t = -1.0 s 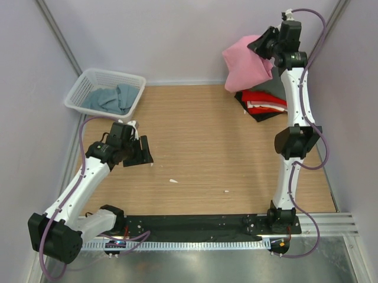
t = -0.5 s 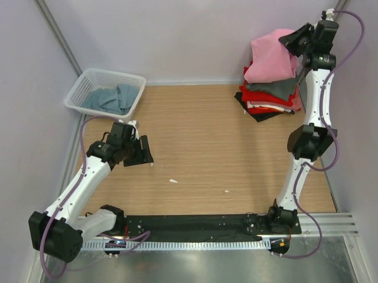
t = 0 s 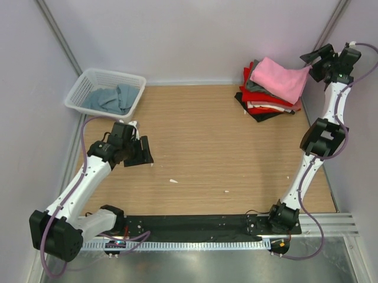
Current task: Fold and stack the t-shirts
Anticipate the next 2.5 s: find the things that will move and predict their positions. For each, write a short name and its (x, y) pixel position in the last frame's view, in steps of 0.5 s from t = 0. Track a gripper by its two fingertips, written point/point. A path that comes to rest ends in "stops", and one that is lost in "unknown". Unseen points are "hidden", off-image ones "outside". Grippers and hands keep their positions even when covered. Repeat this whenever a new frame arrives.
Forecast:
robot's right gripper: (302, 57)/(309, 70) (303, 68)/(312, 83) (308, 87)/(317, 104) (288, 70)/(298, 87) (204, 155)/(221, 159) (210, 165)/(226, 168)

